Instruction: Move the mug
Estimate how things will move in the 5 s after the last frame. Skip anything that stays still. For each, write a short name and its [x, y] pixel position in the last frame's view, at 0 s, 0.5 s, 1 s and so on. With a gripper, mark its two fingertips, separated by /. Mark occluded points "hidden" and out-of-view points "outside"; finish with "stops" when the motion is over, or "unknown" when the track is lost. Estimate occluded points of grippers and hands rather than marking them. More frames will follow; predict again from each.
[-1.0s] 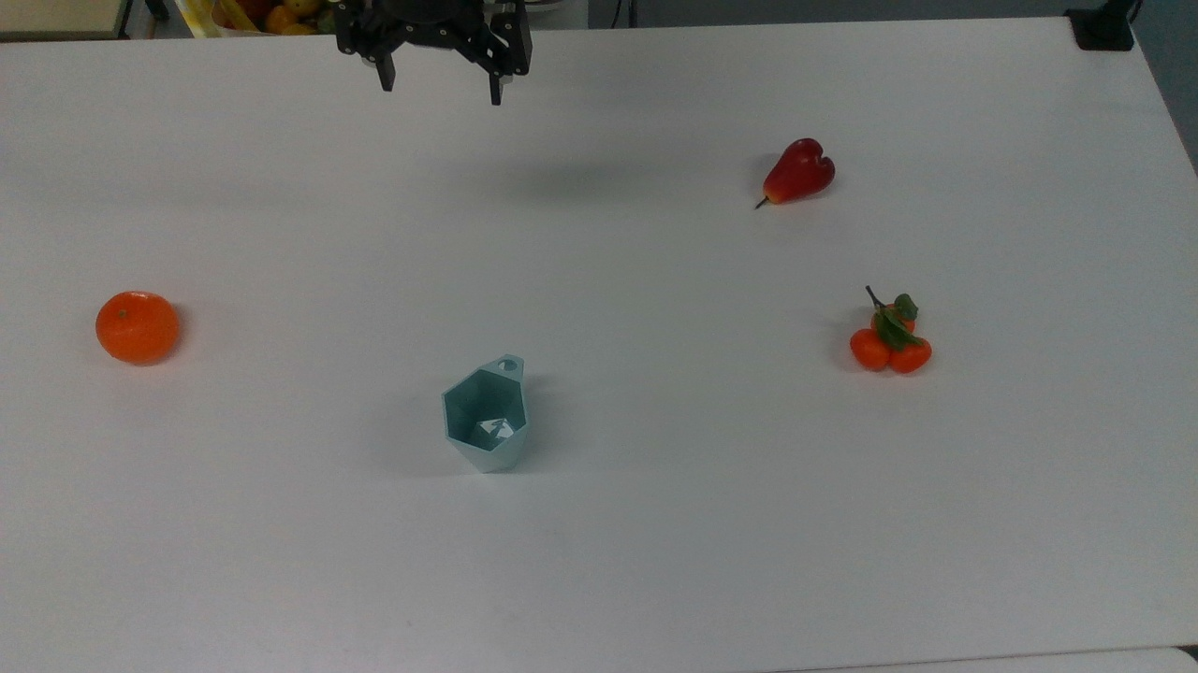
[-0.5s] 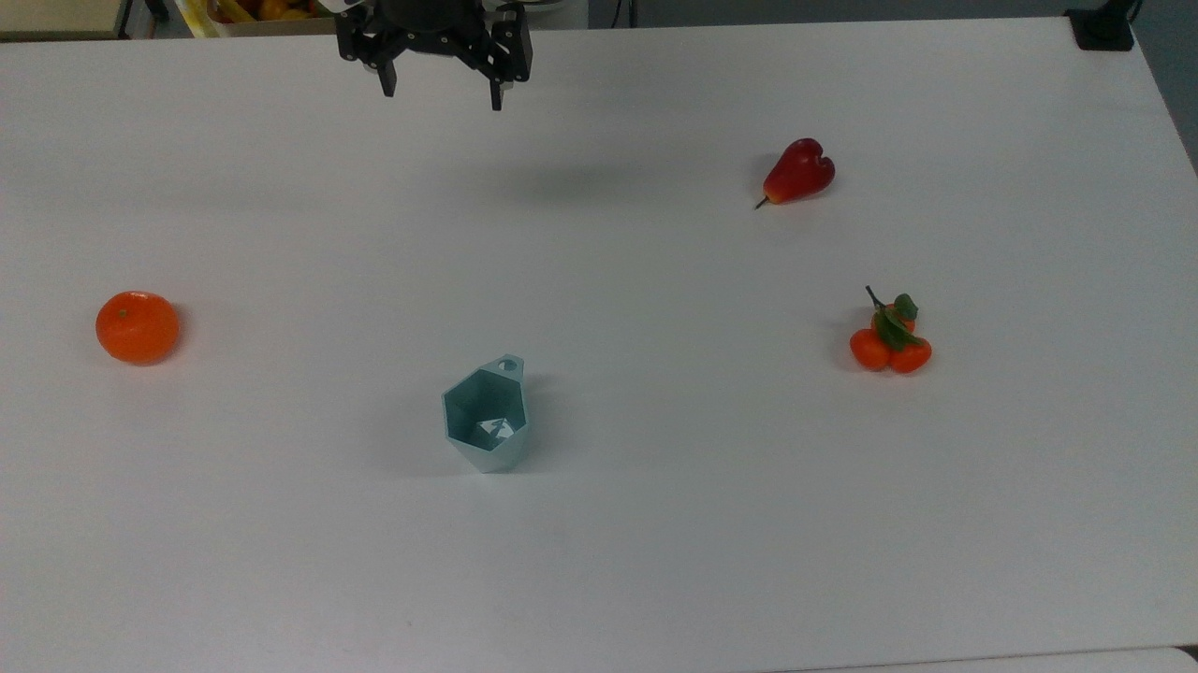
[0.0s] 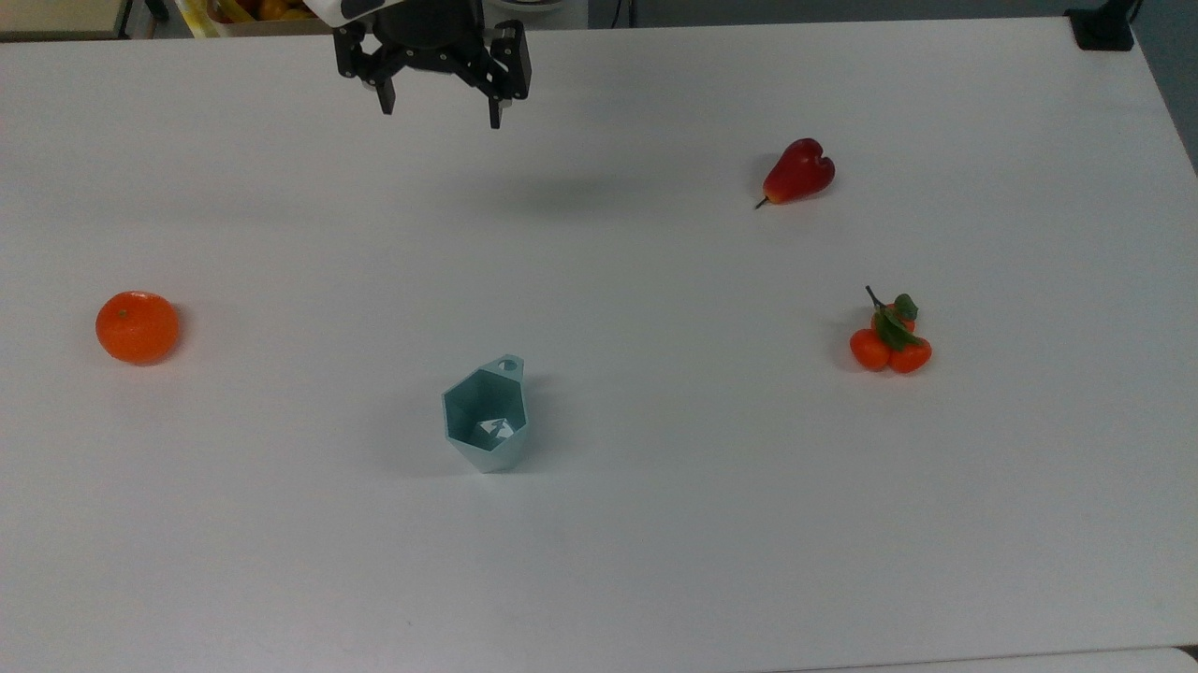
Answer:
teal hexagonal mug: [487, 415] [487, 415] [487, 415] [487, 415] [487, 415] [485, 417] [467, 376] [455, 259] [464, 201] [474, 193] [475, 181]
gripper: [394, 107]/[491, 119] [401, 211]/[493, 233] [449, 304]/[533, 329] [468, 349]/[542, 370] [490, 374]/[528, 384] [498, 378]/[519, 384] [482, 343]/[505, 349] [468, 213]/[491, 219] [475, 165]/[496, 171] [479, 160]/[500, 165] [455, 138]/[514, 154]

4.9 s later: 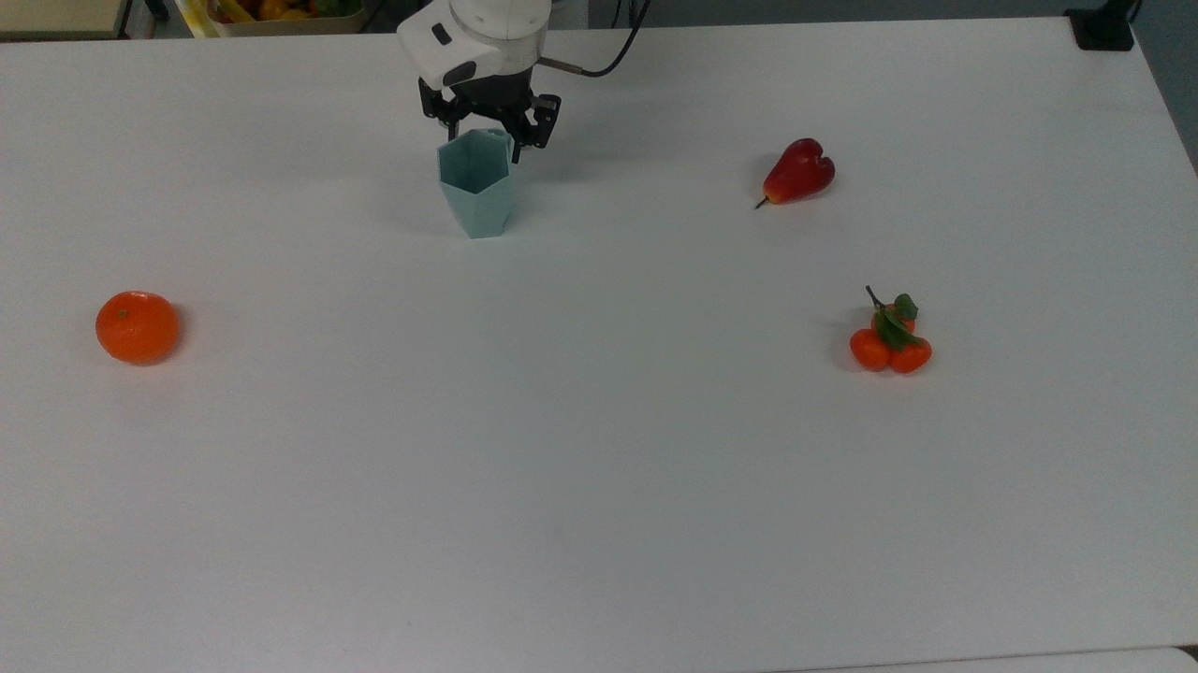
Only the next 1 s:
gripper: [459, 142]/[513, 157] [437, 103]/[518, 122] [425, 109]/[520, 118]

